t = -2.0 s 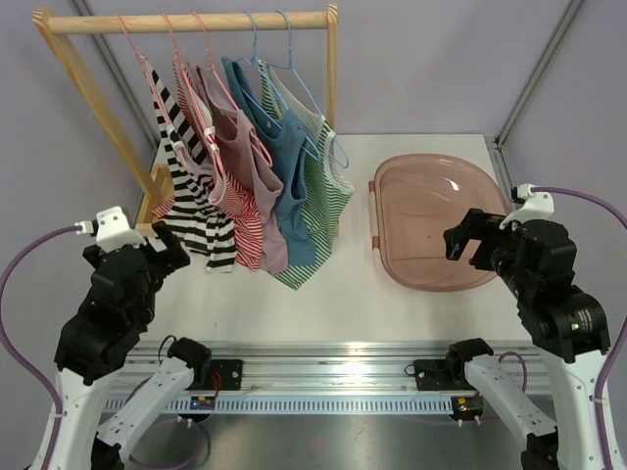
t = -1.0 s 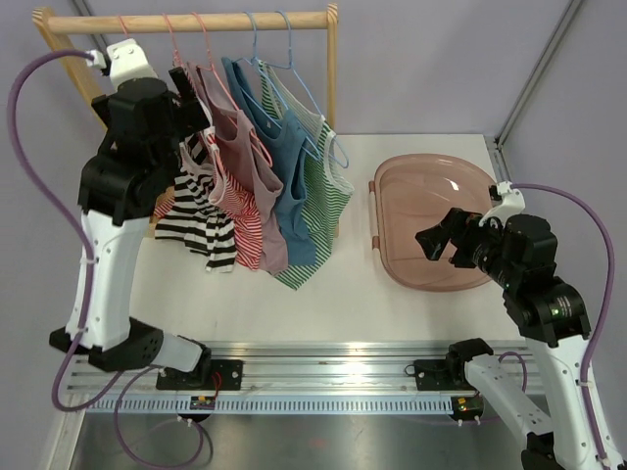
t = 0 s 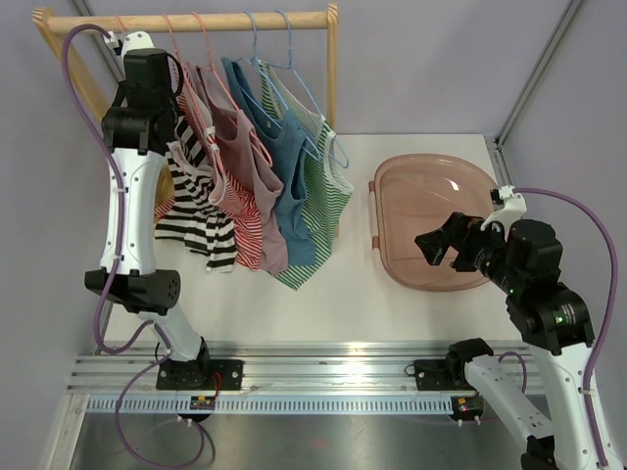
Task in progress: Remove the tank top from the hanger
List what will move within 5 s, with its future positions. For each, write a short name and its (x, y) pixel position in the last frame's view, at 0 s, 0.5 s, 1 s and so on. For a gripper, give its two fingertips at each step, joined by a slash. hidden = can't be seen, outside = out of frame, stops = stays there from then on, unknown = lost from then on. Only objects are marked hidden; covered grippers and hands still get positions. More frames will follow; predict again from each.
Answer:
black-and-white striped tank top: (193, 196) (191, 202) (190, 223) (202, 265) (235, 284) (261, 278) (268, 279) (269, 278) (275, 273) (272, 270) (276, 282)
pink hanger: (158, 103) (148, 111) (151, 170) (186, 250) (228, 284) (257, 270) (265, 267) (268, 266) (270, 264) (267, 245) (254, 168)
robot's left gripper: (156, 109)/(157, 108) (143, 99)/(144, 99) (135, 155)/(136, 155) (188, 250)/(189, 250) (240, 287)/(240, 287) (268, 276)/(268, 276) (271, 276)/(271, 277) (272, 274)/(272, 275) (269, 277)/(269, 277) (255, 273)/(255, 274) (247, 198)/(247, 199)
robot's right gripper: (417, 237)/(450, 239) (415, 238)/(447, 239) (413, 238)/(444, 239) (388, 237)/(410, 233) (342, 260)/(357, 257) (312, 258)/(332, 254) (311, 249)/(334, 243) (328, 241)/(330, 240) (353, 230)/(353, 230) (365, 210)/(365, 210) (346, 181)/(346, 181)

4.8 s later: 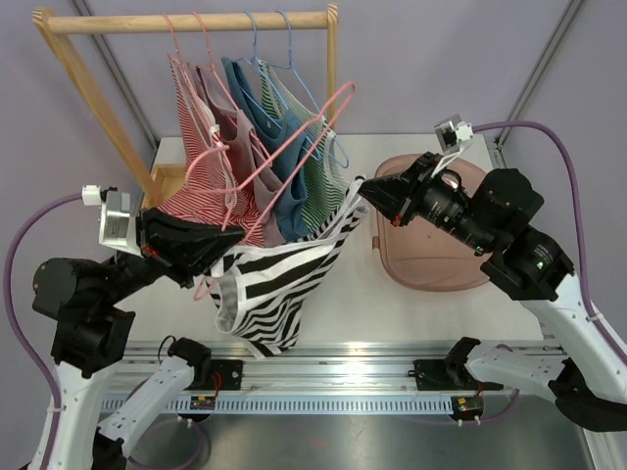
black-and-white striped tank top: (276, 281) (276, 283) (280, 295) (291, 305) (297, 307) (296, 307) (296, 307) (296, 307) (296, 307) (295, 305) (304, 288)
pink hanger: (263, 182) (235, 137) (203, 107) (171, 156) (159, 194) (169, 167) (143, 104) (140, 86) (148, 93) stops
robot's left gripper: (244, 227)/(244, 228) (259, 178)/(259, 178) (210, 167)/(211, 167) (158, 187)/(159, 187) (184, 218)/(185, 218) (172, 172)/(173, 172) (144, 100)/(145, 100) (148, 100)/(152, 98) (127, 142)/(161, 124) (150, 207)/(184, 192) (164, 216)/(197, 201)
robot's right gripper: (358, 183)/(358, 183) (323, 219)/(323, 219) (356, 271)/(356, 271) (353, 247)/(353, 247) (301, 283)/(328, 267) (321, 277)/(351, 262) (325, 283)/(355, 267) (318, 292)/(346, 275) (294, 316)/(321, 294) (296, 314)/(312, 302) (314, 296)/(315, 296)

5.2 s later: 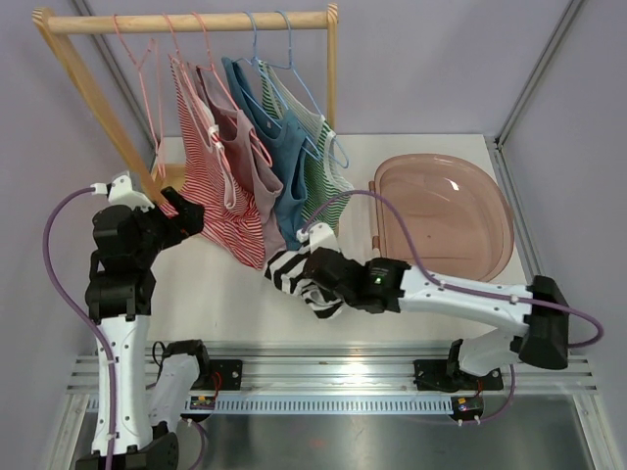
black-and-white striped tank top: (308, 281) (375, 226) (431, 213) (429, 232) stops
red-and-white striped tank top: (212, 184) (212, 184) (212, 184) (212, 184) (212, 184) (211, 184) (210, 185) (204, 188) (206, 201) (223, 243) (233, 258)
pink hanger: (198, 103) (198, 103) (198, 103) (198, 103) (198, 103) (196, 102) (190, 101) (171, 100) (172, 161) (221, 258) (245, 287)
robot's left gripper: (169, 221)/(202, 207) (168, 226)/(205, 215) (155, 210)/(194, 201) (158, 145)/(199, 137) (174, 119)/(212, 110) (186, 114)/(201, 111) (190, 110)/(191, 110) (171, 101)/(172, 101) (172, 179)/(173, 179) (220, 284)/(220, 284) (245, 299)/(245, 299)
robot's right gripper: (323, 280)/(323, 279) (393, 227)/(393, 227) (426, 207)/(452, 211) (422, 200)/(461, 207) (408, 208)/(446, 212) (401, 217)/(436, 219) (397, 217)/(432, 218) (397, 217)/(432, 216) (389, 219)/(422, 215) (337, 256)/(358, 248) (290, 268)/(315, 258)

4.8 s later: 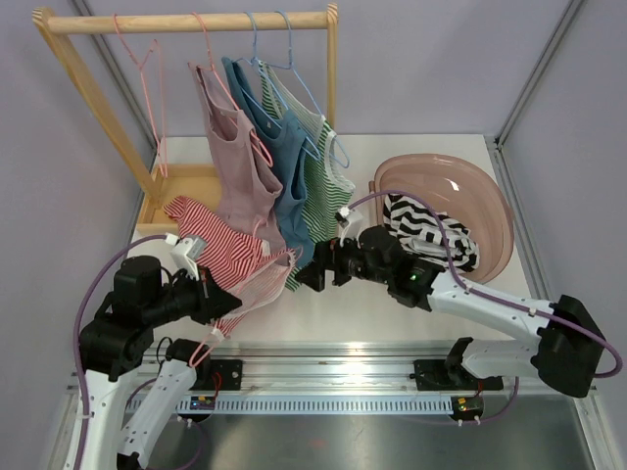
red-and-white striped tank top: (233, 259) (233, 257) (243, 252) (255, 247) (266, 250) (272, 256) (280, 267) (297, 285) (302, 292) stops
pink hanger: (244, 288) (247, 285) (254, 280) (260, 262) (263, 199) (245, 127) (185, 110) (144, 128) (168, 150) (173, 116) (158, 92)
robot's left gripper: (241, 300)/(241, 301) (247, 298)/(247, 298) (244, 297)/(245, 298) (240, 285)/(240, 285) (241, 243)/(241, 243) (249, 179)/(250, 179) (192, 164)/(193, 164) (150, 166)/(151, 166) (187, 180)/(188, 180) (166, 114)/(167, 114) (163, 105)/(163, 105)
robot's right gripper: (297, 275)/(320, 264) (289, 256)/(303, 251) (319, 240)/(319, 240) (347, 193)/(347, 193) (352, 189)/(352, 189) (314, 214)/(314, 214) (360, 243)/(360, 243) (354, 250)/(356, 249) (320, 260)/(350, 247) (326, 268)/(355, 254) (315, 279)/(340, 263)

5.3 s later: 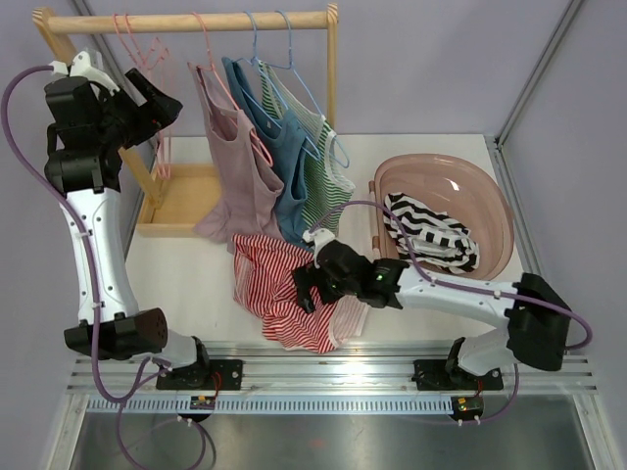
red-and-white striped tank top: (305, 292) (301, 293) (297, 292) (371, 255) (429, 221) (433, 216) (433, 208) stops
mauve tank top: (243, 186) (243, 186) (243, 186) (243, 186) (243, 186) (243, 186) (243, 186) (242, 187) (239, 192) (229, 196) (221, 217)
pink hanger: (229, 101) (229, 101) (229, 101) (229, 101) (229, 101) (229, 101) (229, 101) (226, 100) (213, 97) (192, 105) (187, 173)
robot's left gripper: (150, 122)/(178, 103) (142, 169)/(179, 155) (155, 196)/(193, 187) (153, 198)/(195, 192) (157, 180)/(199, 178) (180, 146)/(219, 142) (200, 113)/(242, 104) (219, 99)/(236, 96) (218, 99)/(219, 99) (189, 91)/(189, 91) (186, 169)/(187, 169)
robot's right gripper: (298, 301)/(325, 284) (290, 316)/(317, 299) (310, 299)/(310, 299) (377, 229)/(377, 229) (458, 177)/(458, 177) (427, 179)/(465, 186) (409, 197)/(444, 200) (401, 210)/(433, 212) (397, 214)/(428, 213) (393, 214)/(421, 210) (380, 216)/(400, 208)

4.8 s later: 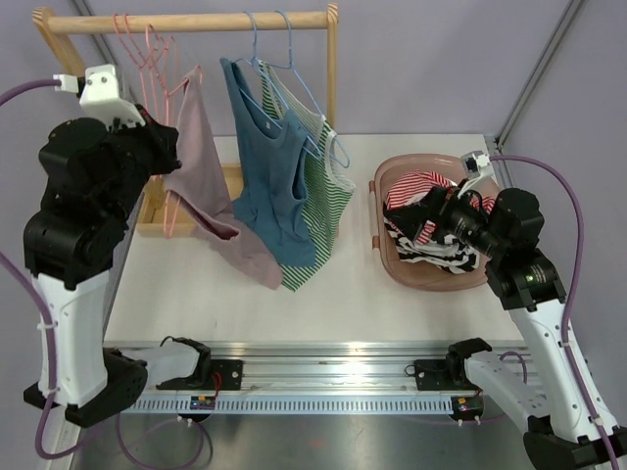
mauve tank top: (216, 195) (232, 262) (237, 280) (239, 282) (240, 281) (245, 276) (264, 267) (293, 261) (339, 293) (331, 297) (331, 297)
pink hanger: (174, 134) (213, 249) (237, 281) (244, 286) (244, 285) (244, 281) (251, 238) (252, 143) (198, 123) (210, 162) (188, 107)
robot's left gripper: (175, 130)/(175, 130) (218, 252)/(219, 252) (244, 288)/(244, 288) (246, 285)/(247, 285) (247, 282)/(248, 282) (243, 282)/(244, 282) (241, 267)/(241, 268) (242, 177)/(242, 177) (199, 157)/(199, 157) (214, 165)/(214, 165) (191, 98)/(192, 97)
robot's right gripper: (387, 212)/(410, 204) (349, 243)/(363, 235) (286, 265)/(309, 258) (293, 243)/(304, 240) (287, 247)/(299, 243) (311, 237)/(311, 237) (340, 211)/(340, 211) (326, 180)/(326, 180) (319, 263)/(319, 263) (326, 292)/(355, 278) (332, 292)/(360, 277)

